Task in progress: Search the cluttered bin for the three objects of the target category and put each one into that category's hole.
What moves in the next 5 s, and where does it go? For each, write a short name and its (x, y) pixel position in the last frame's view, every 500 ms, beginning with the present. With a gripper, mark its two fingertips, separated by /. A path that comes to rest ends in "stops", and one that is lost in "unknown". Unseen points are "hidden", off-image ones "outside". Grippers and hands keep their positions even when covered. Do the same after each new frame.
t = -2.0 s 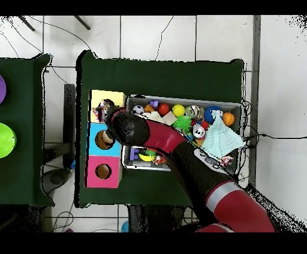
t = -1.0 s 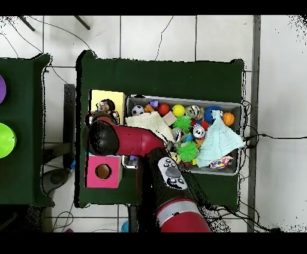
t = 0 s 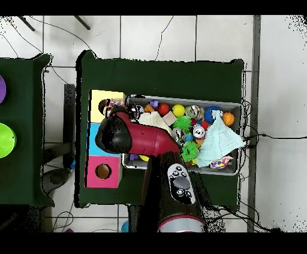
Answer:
polka-dot bean bag: (114, 104) (116, 104) (113, 104) (109, 103) (106, 105) stops
gripper: (120, 104)/(130, 103) (120, 105)/(130, 103) (114, 105)/(124, 104) (109, 104)/(120, 104) (96, 110)/(106, 108) (99, 109)/(109, 108) (106, 108)/(116, 107) (108, 107)/(118, 106) (107, 106)/(117, 105) (100, 108)/(111, 107) (97, 105)/(108, 103)

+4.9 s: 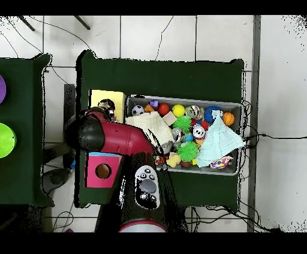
gripper: (96, 106)/(107, 105) (102, 98)/(113, 97) (103, 97)/(114, 96) (102, 110)/(109, 109) (104, 114)/(104, 114) (106, 115)/(106, 115) (110, 117)/(110, 117) (113, 119)/(113, 119) (113, 119)/(113, 119) (111, 120)/(111, 120) (106, 132)/(106, 132)

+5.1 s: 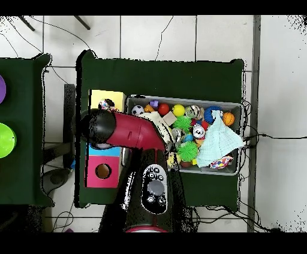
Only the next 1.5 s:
gripper: (106, 131)/(106, 131) (107, 125)/(107, 125) (115, 104)/(115, 104) (114, 102)/(114, 102)

